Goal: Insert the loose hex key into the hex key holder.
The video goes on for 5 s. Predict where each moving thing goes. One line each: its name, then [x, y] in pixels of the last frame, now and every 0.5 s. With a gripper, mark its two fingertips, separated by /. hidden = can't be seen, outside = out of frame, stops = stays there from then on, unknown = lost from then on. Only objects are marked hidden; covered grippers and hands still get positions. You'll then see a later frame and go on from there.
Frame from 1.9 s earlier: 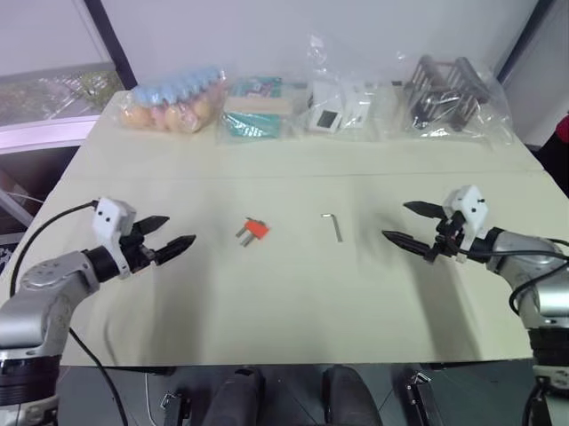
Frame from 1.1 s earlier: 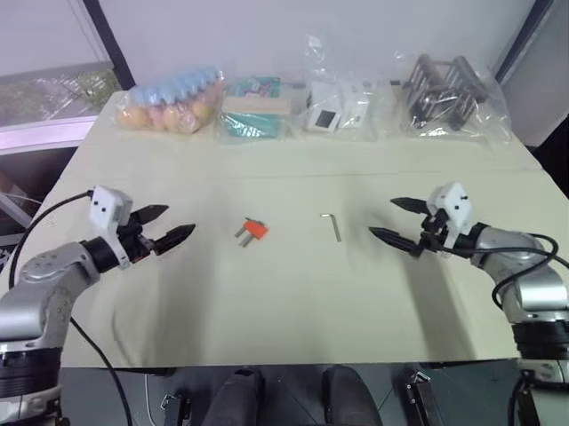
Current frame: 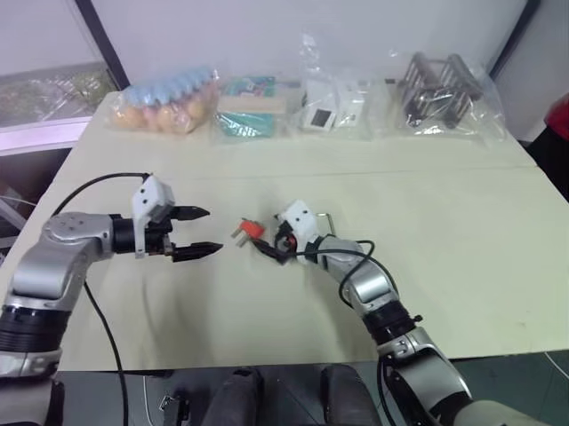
orange hex key holder: [249, 231] [243, 233] [265, 215] [269, 190] [265, 185] [265, 186] [262, 188] [255, 206] [256, 210] [259, 206] [261, 202]
silver L-shaped hex key: [331, 225] [324, 224] hidden hidden hidden hidden hidden [325, 223] [330, 216] [324, 176] [319, 135]
left gripper: [210, 213]/[223, 245] [213, 218]/[228, 249] [214, 210]/[230, 241] [237, 173]/[251, 195] [262, 167]/[272, 188] [273, 174]/[279, 187] [275, 182]/[279, 187] [269, 202]/[272, 207] [270, 206]/[274, 211] [272, 201]/[277, 207] [274, 197]/[279, 202]
right gripper: [274, 216]/[251, 240] [257, 225]/[242, 243] [276, 205]/[274, 218] [279, 178]/[281, 195] [273, 173]/[277, 191] [272, 174]/[275, 191] [271, 167]/[275, 205] [329, 164]/[310, 197] [329, 202]/[308, 218] [324, 163]/[310, 174] [319, 125]/[312, 131]

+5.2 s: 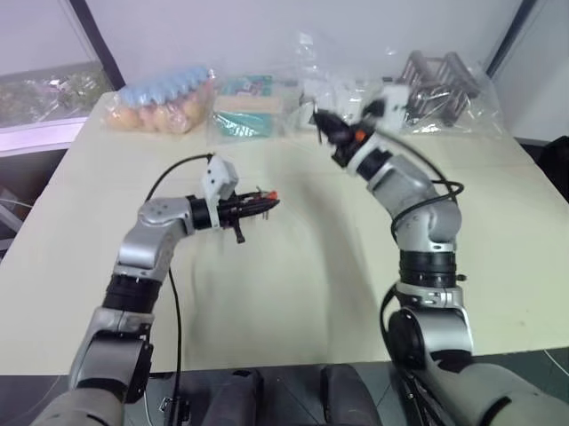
orange hex key holder: [261, 201] [285, 170] [297, 166] [295, 165] [292, 171] [290, 173] [286, 173] [284, 172] [283, 173] [287, 179] [284, 178]
silver L-shaped hex key: [317, 119] [301, 118] [295, 129] [302, 126] [302, 127] [302, 131] [303, 135] [305, 139] [306, 144] [305, 150] [304, 151]
left gripper: [275, 195]/[280, 201] [298, 163]/[303, 170] [309, 159]/[315, 165] [309, 158]/[314, 164] [305, 164]/[309, 170] [303, 166]/[308, 172] [299, 166]/[304, 172] [297, 164]/[302, 171] [296, 166]/[301, 172] [300, 175]/[304, 180] [297, 173]/[302, 178]
right gripper: [317, 109]/[313, 114] [301, 106]/[298, 109] [294, 116]/[291, 119] [303, 116]/[300, 120] [304, 116]/[301, 119] [304, 120]/[301, 123] [307, 125]/[303, 128] [311, 131]/[307, 133] [313, 136]/[309, 139] [309, 141]/[305, 144] [308, 143]/[304, 146]

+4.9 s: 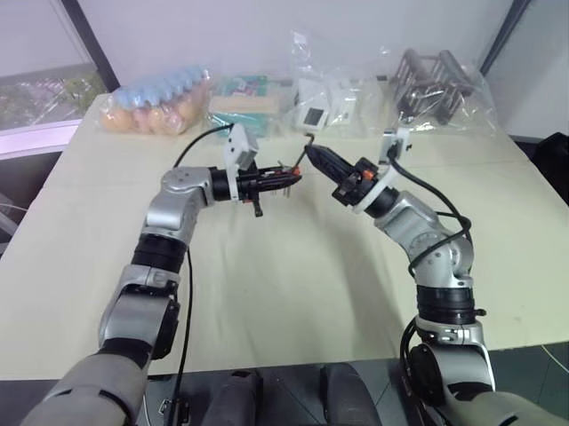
orange hex key holder: [284, 177] [284, 183] [284, 182] [285, 178] [284, 179] [285, 181] [290, 182] [288, 166] [273, 172] [283, 174] [282, 181]
silver L-shaped hex key: [304, 152] [305, 147] [305, 146] [304, 146] [304, 149] [304, 151] [306, 154] [284, 158] [307, 143] stops
left gripper: [297, 171]/[302, 177] [297, 179]/[302, 184] [297, 178]/[302, 184] [299, 173]/[303, 179] [298, 174]/[302, 180] [299, 176]/[303, 182] [303, 178]/[308, 184] [300, 161]/[306, 167] [286, 167]/[292, 173] [298, 168]/[302, 175] [297, 176]/[302, 183]
right gripper: [308, 145]/[304, 147] [310, 138]/[306, 141] [310, 136]/[306, 139] [308, 137]/[304, 140] [308, 140]/[305, 142] [308, 142]/[304, 145] [309, 144]/[305, 146] [289, 150]/[285, 154] [311, 132]/[308, 137] stops

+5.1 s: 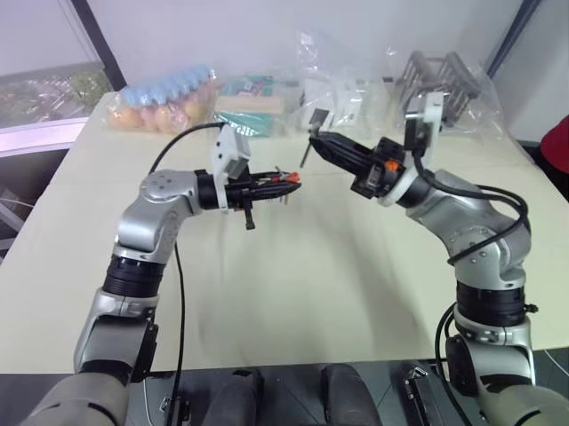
orange hex key holder: [282, 183] [285, 178] [287, 176] [284, 176] [282, 177] [284, 177] [286, 178] [277, 192] [262, 234] [254, 237] [259, 237]
silver L-shaped hex key: [309, 145] [307, 146] [307, 147] [307, 152] [308, 154] [303, 161] [299, 168] [286, 185] [269, 234] [259, 236] [265, 235]
left gripper: [297, 178]/[301, 185] [300, 173]/[305, 180] [302, 170]/[307, 178] [299, 171]/[304, 178] [297, 171]/[301, 178] [299, 172]/[304, 179] [301, 173]/[306, 180] [290, 185]/[295, 191] [272, 225]/[277, 230] [233, 218]/[257, 228] [186, 191]/[219, 199]
right gripper: [313, 133]/[309, 138] [310, 134]/[307, 139] [310, 136]/[306, 142] [312, 139]/[309, 144] [314, 142]/[310, 147] [310, 150]/[302, 168] [306, 158]/[294, 189] [315, 187]/[305, 226] [320, 209]/[314, 250] [322, 219]/[317, 260] [375, 170]/[343, 187]

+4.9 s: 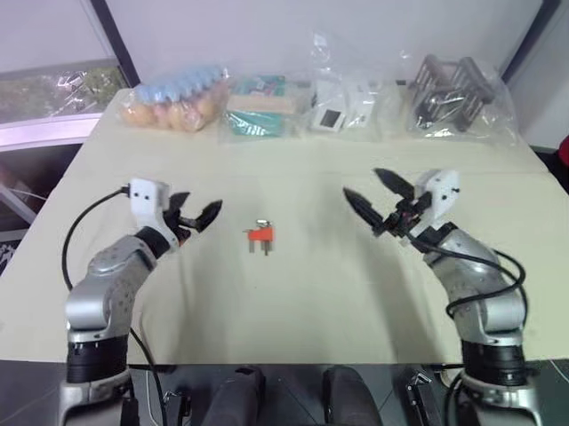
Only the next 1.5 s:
left gripper: [190, 193]/[222, 201] [170, 186]/[204, 192] [175, 190]/[216, 198] [172, 191]/[210, 195]
right gripper: [373, 169]/[342, 187] [381, 178]/[346, 187] [426, 197]/[390, 206] [405, 196]/[369, 208]

